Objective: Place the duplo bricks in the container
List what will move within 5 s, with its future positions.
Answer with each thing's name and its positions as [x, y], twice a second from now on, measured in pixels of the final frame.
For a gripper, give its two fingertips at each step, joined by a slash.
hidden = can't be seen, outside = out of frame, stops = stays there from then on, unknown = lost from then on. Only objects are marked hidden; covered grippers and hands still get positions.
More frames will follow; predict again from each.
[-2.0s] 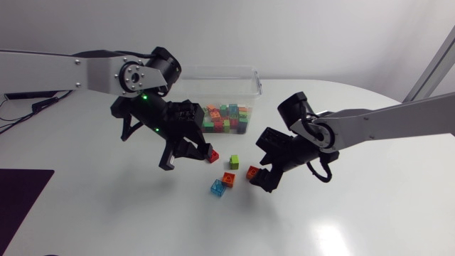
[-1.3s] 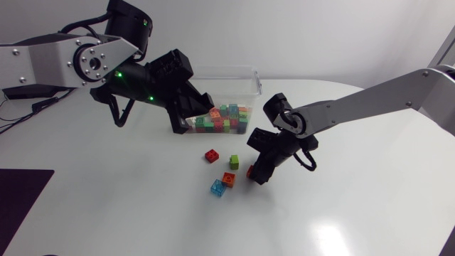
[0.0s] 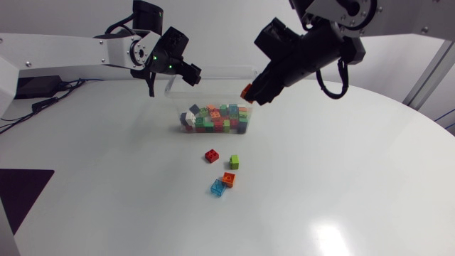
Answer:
orange duplo brick: [247, 93] [239, 101] [230, 108] [225, 113] stops
red duplo brick: [212, 156] [212, 156] [212, 156] [212, 156] [212, 156] [212, 156] [213, 156] [210, 145] [202, 105] [199, 79] [201, 65]
lime green duplo brick: [234, 162] [234, 162] [234, 162] [234, 162] [234, 162] [234, 162] [234, 162] [234, 162] [234, 162] [235, 162] [243, 152]
robot's left gripper: [183, 65]/[201, 77] [168, 66]/[190, 85] [173, 122]/[187, 146] [194, 144]/[204, 167] [205, 135]/[218, 154] [203, 148]/[215, 165] [207, 156]/[212, 164] [203, 147]/[208, 154] [195, 105]/[201, 113] [189, 77]/[197, 84] [198, 75]/[205, 81]
robot's right gripper: [244, 103]/[250, 96] [233, 74]/[240, 69] [225, 68]/[232, 64] [232, 70]/[251, 61] [254, 93]/[275, 82] [258, 130]/[278, 116] [251, 162]/[264, 141] [244, 171]/[248, 149] [235, 174]/[237, 153] [234, 172]/[234, 161] [243, 163]/[242, 154]

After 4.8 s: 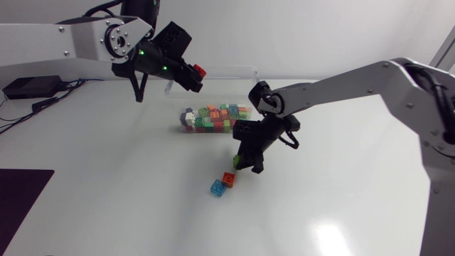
red duplo brick: [199, 72] [204, 55] hidden hidden hidden hidden hidden hidden hidden hidden hidden
lime green duplo brick: [237, 162] [251, 136] [244, 109] [236, 82] [229, 55] [244, 114] stops
translucent blue duplo brick: [218, 188] [218, 188] [218, 188] [218, 188] [218, 188] [218, 188] [218, 188] [218, 188] [218, 189] [205, 183] hidden
robot's left gripper: [194, 76]/[202, 82] [198, 60]/[207, 65] [175, 63]/[195, 74] [159, 101]/[179, 120] [169, 142]/[185, 166] [190, 167]/[205, 193] [203, 167]/[222, 189] [204, 180]/[225, 199] [211, 187]/[226, 200] [203, 186]/[211, 192] [183, 168]/[191, 174]
robot's right gripper: [237, 172]/[237, 164] [249, 149]/[249, 139] [242, 113]/[245, 103] [232, 76]/[237, 70] [225, 64]/[231, 60] [233, 71]/[251, 61] [262, 85]/[283, 72] [274, 102]/[295, 88] [275, 113]/[297, 99] [264, 148]/[281, 126] [239, 198]/[248, 171]

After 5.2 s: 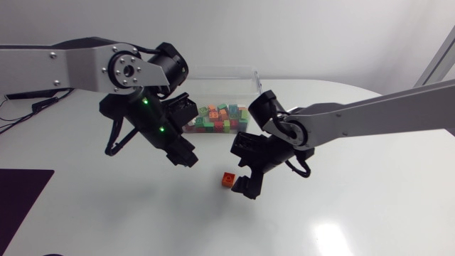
translucent blue duplo brick: hidden [178, 111] [182, 99] [187, 80] [193, 70] [197, 98] [200, 115] stops
orange duplo brick: [228, 180] [228, 180] [231, 169] [237, 150] [239, 126] [232, 86] [225, 63] [222, 66] [218, 81] [215, 97] [213, 106]
robot's left gripper: [181, 160]/[188, 168] [173, 130]/[180, 136] [171, 99]/[178, 104] [185, 77]/[192, 81] [190, 65]/[197, 68] [180, 44]/[203, 53] [143, 29]/[173, 40] [121, 51]/[152, 63] [94, 66]/[129, 79] [56, 77]/[98, 90] [35, 98]/[81, 110]
robot's right gripper: [233, 196]/[241, 170] [226, 191]/[232, 169] [228, 186]/[230, 178] [240, 162]/[242, 153] [239, 140]/[242, 131] [228, 81]/[234, 74] [219, 67]/[225, 62] [214, 67]/[228, 58] [252, 53]/[276, 40] [317, 58]/[353, 44] [355, 89]/[400, 74]

